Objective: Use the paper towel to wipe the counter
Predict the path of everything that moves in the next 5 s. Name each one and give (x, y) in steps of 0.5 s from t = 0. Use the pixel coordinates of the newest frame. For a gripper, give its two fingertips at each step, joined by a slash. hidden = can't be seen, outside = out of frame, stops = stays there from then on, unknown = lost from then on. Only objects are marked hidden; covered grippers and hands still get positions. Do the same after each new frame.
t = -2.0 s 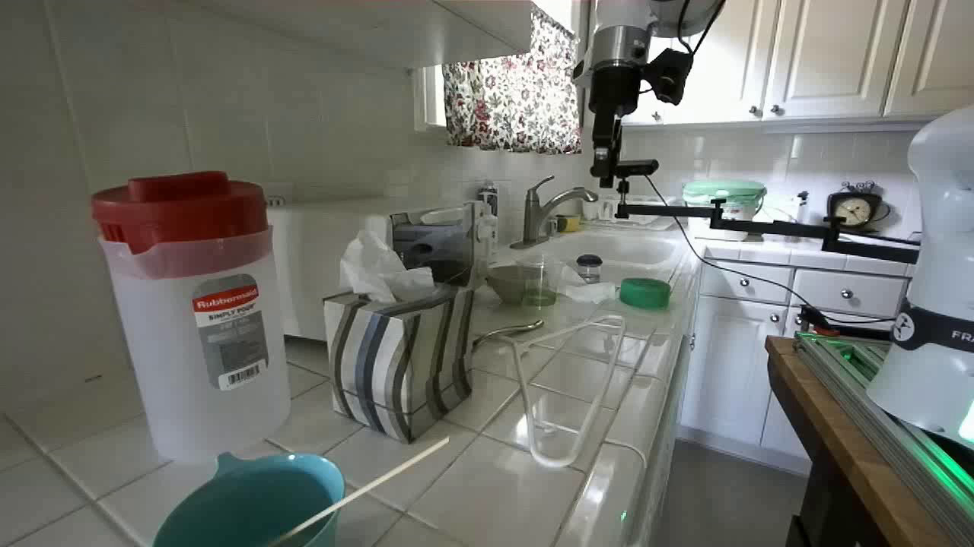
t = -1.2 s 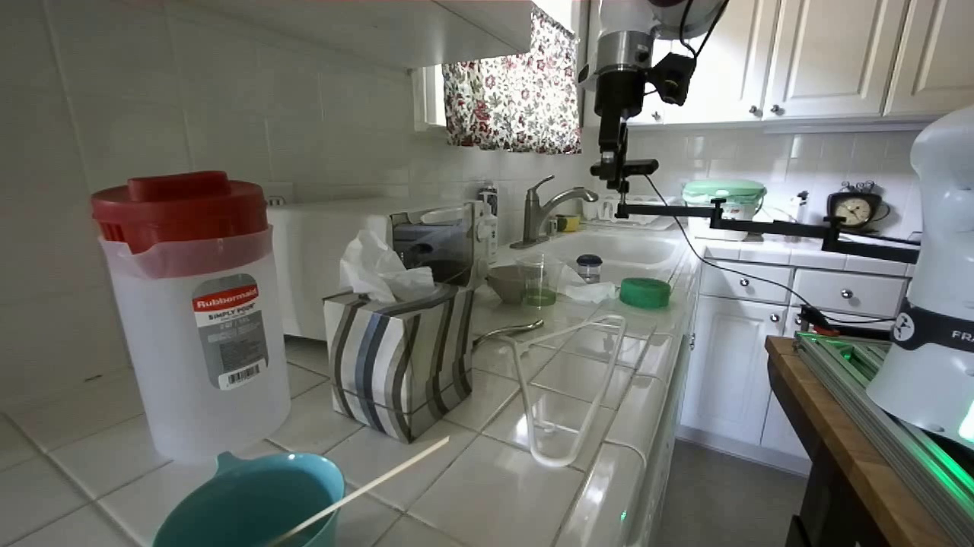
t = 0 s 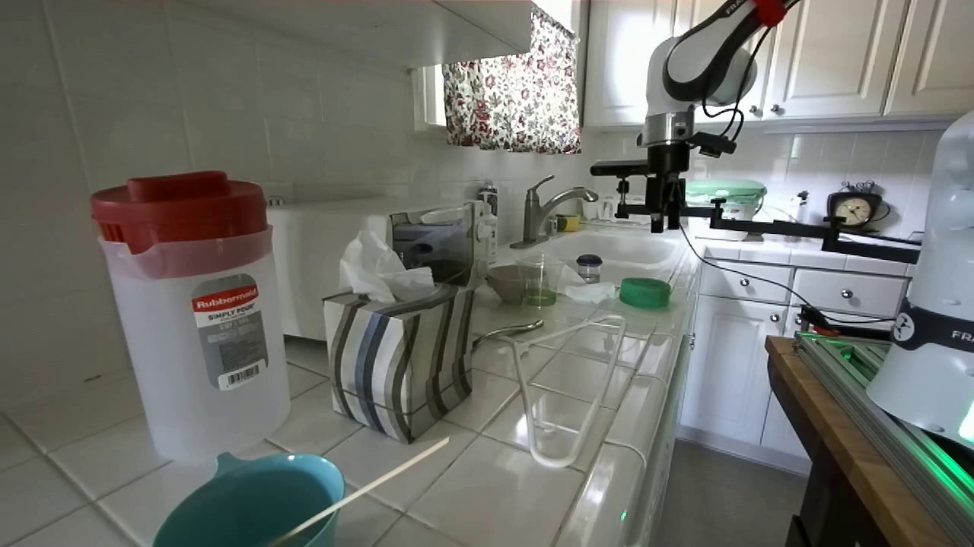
gripper: (673, 229)/(658, 233) (669, 231)/(657, 239) (649, 242)/(637, 251) (648, 251)/(631, 255) (649, 260)/(632, 264) (642, 259)/(626, 263) (642, 283)/(629, 290) (642, 281)/(632, 290) (648, 270)/(642, 280) (667, 280)/(664, 292) (677, 272)/(672, 287)

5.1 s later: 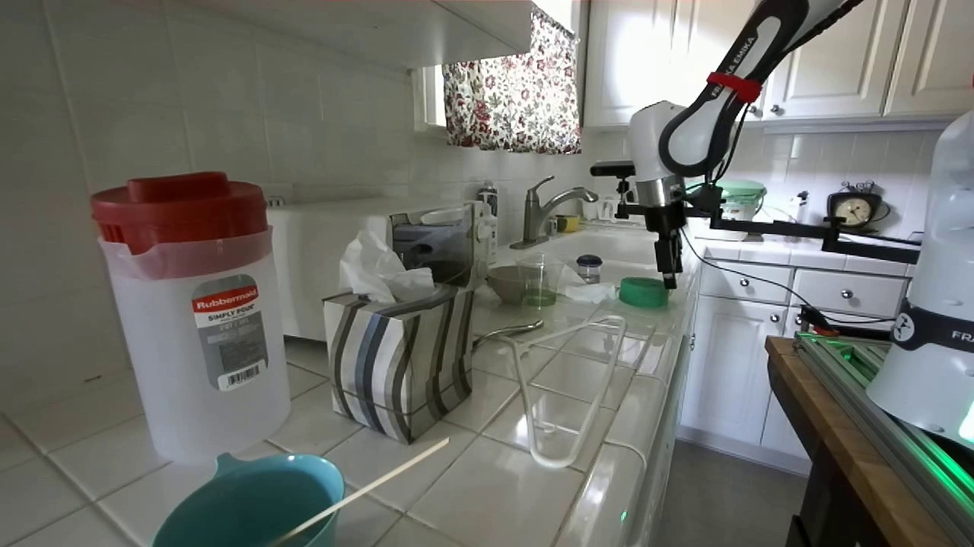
gripper: (676, 272)/(672, 287) (666, 272)/(658, 288) (658, 266)/(651, 281) (646, 259)/(638, 274) (637, 264)/(627, 279) (628, 269)/(618, 282) (634, 278)/(625, 291) (630, 285)/(626, 291) (631, 289)/(630, 291) (633, 280)/(627, 289) (649, 265)/(640, 276)

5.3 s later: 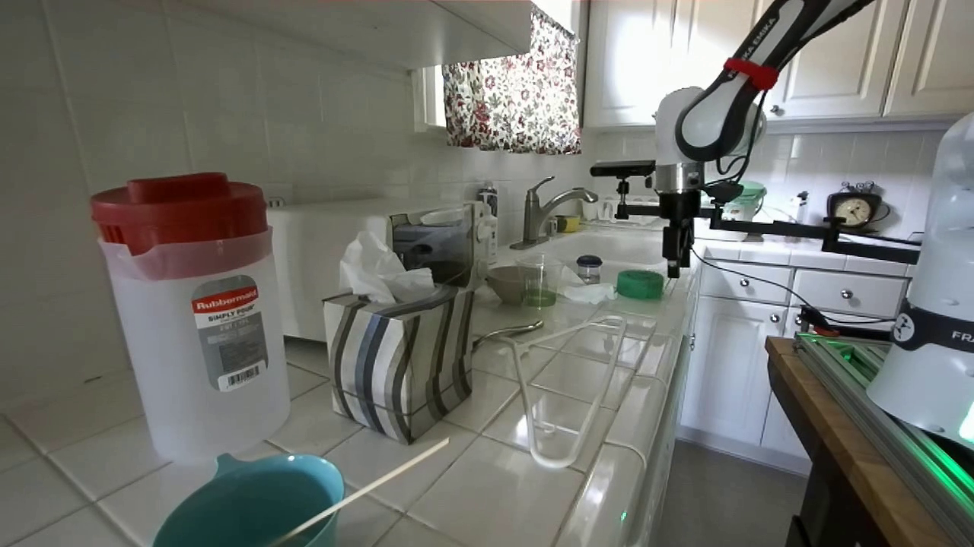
gripper: (682, 266)/(673, 277) (714, 253)/(701, 265) (683, 237)/(667, 249) (650, 245)/(633, 255) (619, 240)/(604, 250) (609, 238)/(595, 246) (604, 242)/(592, 246) (603, 260)/(592, 265) (596, 264)/(586, 270) (594, 269)/(584, 275) (594, 279)/(585, 286)

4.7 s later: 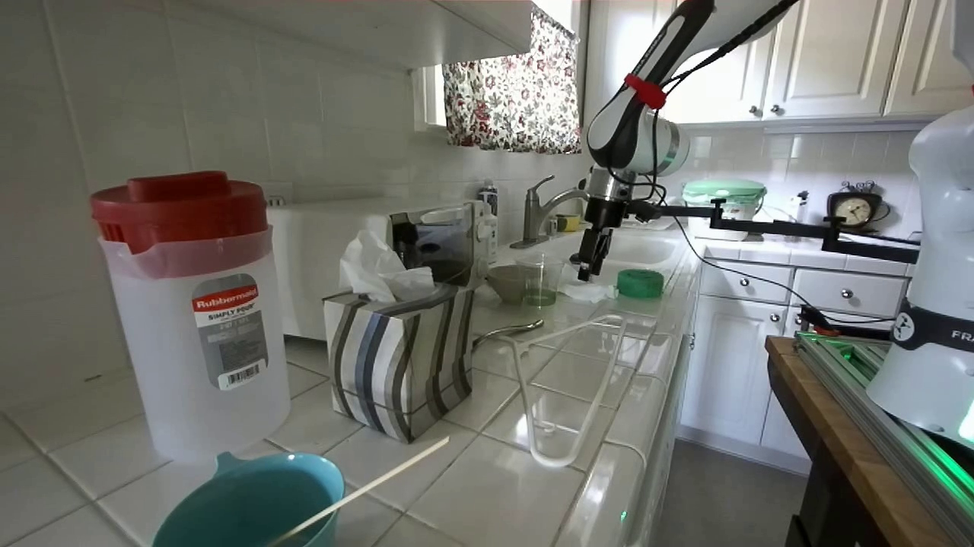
white paper towel: (584, 287) (584, 287) (584, 286) (581, 285) (580, 286) (584, 289) (589, 292) (589, 292) (590, 296) (599, 298) (603, 298)
gripper: (594, 274)/(584, 280) (596, 284)/(589, 291) (596, 296)/(594, 300) (587, 297)/(587, 297) (583, 301)/(583, 301) (595, 303)/(595, 303) (600, 304)/(600, 304) (601, 304)/(601, 305) (607, 314)/(607, 315) (629, 318)/(630, 319) (644, 317)/(645, 317)

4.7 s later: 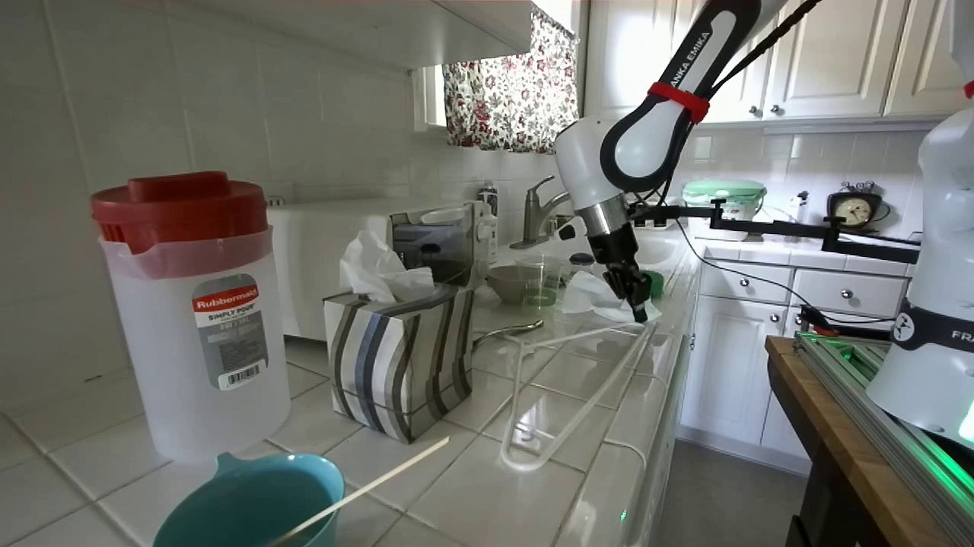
gripper: (640, 320)/(640, 320) (639, 312)/(640, 313) (609, 307)/(609, 307) (604, 307)/(604, 307) (601, 308)/(602, 309) (602, 308)/(603, 308) (607, 308)/(607, 309) (619, 310)/(619, 310) (630, 312)/(631, 312) (627, 309)/(628, 310) (609, 299)/(609, 300)

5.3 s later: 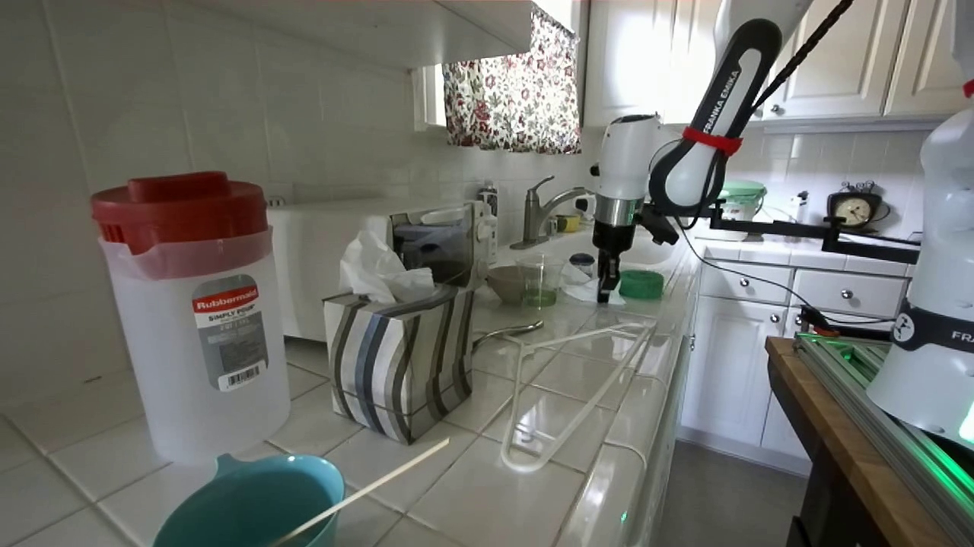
gripper: (602, 300)/(602, 300) (591, 304)/(591, 304) (582, 314)/(582, 315) (608, 321)/(608, 322) (627, 311)/(627, 311) (612, 302)/(612, 303) (604, 309)/(604, 309) (611, 315)/(612, 315) (617, 312)/(617, 312) stops

